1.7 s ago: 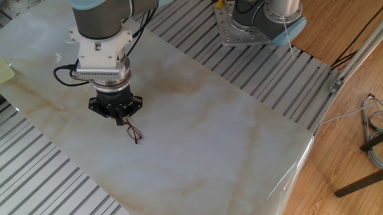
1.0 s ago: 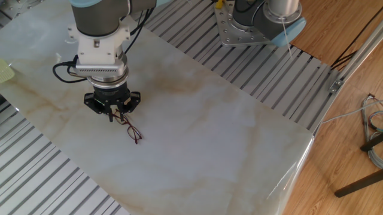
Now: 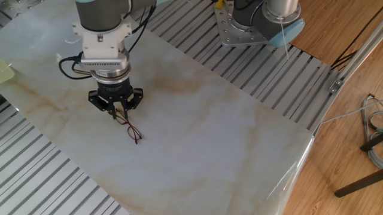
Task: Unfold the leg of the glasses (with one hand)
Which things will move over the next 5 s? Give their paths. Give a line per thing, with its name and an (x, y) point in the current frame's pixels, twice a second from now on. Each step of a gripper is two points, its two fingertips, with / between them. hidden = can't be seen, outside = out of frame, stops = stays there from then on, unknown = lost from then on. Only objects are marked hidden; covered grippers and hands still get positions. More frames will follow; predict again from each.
gripper: (126, 116)/(114, 117) (129, 118)/(117, 118) (130, 118)/(119, 119) (131, 118)/(119, 119) (132, 117)/(120, 118) (131, 117)/(119, 118) (132, 119)/(120, 120) (133, 118)/(121, 120) (133, 120)/(121, 121) (135, 122)/(123, 124) (135, 124)/(123, 126)

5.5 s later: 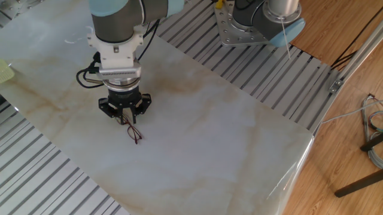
red-framed glasses: (127, 125) (127, 122) (127, 116) (127, 111) (128, 107) (129, 102) (129, 103) (130, 109) (135, 120) (136, 121) (137, 123)
gripper: (135, 123)/(123, 125) (135, 125)/(123, 126) (130, 127)/(129, 128) (129, 122)/(129, 122) (126, 108)/(126, 108) (124, 101)/(124, 101) (128, 92)/(127, 92) (128, 93)/(127, 93) (127, 96)/(126, 96) (130, 102)/(130, 102) (136, 113)/(136, 113)

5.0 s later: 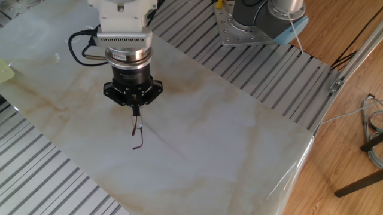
red-framed glasses: (137, 123) (139, 131) (138, 130) (137, 129) stops
gripper: (137, 113)/(137, 113) (139, 120)/(139, 120) (138, 119)/(137, 119) (137, 120)/(137, 120) (134, 118)/(134, 118) (132, 118)/(132, 118) (133, 120)/(133, 120) (135, 121)/(134, 121) (136, 123)/(135, 123) (136, 124)/(135, 124) (138, 125)/(131, 126)

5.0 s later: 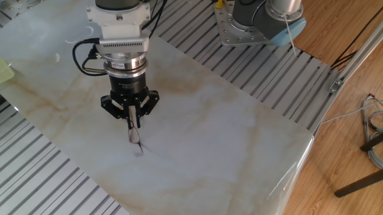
red-framed glasses: (135, 130) (142, 124) (154, 127) stops
gripper: (139, 125)/(129, 126) (140, 125)/(127, 126) (139, 123)/(126, 125) (133, 117)/(126, 118) (128, 113)/(127, 113) (129, 109)/(129, 109) (134, 108)/(133, 108) (137, 105)/(137, 105) (141, 115)/(141, 114) (143, 119)/(143, 119) (143, 120)/(143, 120)

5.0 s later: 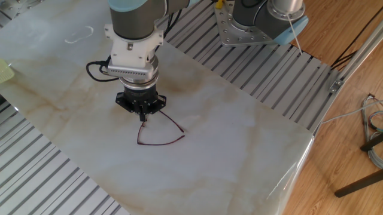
gripper: (143, 119)/(143, 119) (143, 124)/(143, 124) (145, 124)/(144, 123) (145, 127)/(144, 127) (144, 131)/(144, 131) (142, 131)/(142, 131) (141, 129)/(141, 128) (143, 130)/(142, 130) (143, 132)/(142, 132) (142, 132)/(141, 132) (140, 131)/(139, 131)

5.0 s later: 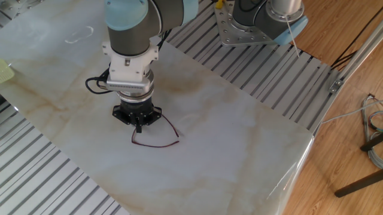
red-framed glasses: (152, 130) (152, 130) (152, 130) (148, 128) (143, 124) (140, 121) (135, 116) (132, 112) stops
gripper: (140, 131)/(139, 131) (140, 131)/(140, 131) (141, 133)/(140, 133) (137, 131)/(136, 131) (133, 128)/(133, 128) (132, 123)/(132, 123) (133, 120)/(132, 120) (132, 116)/(132, 116) (128, 108)/(128, 108) (127, 96)/(127, 96) (133, 84)/(132, 84)

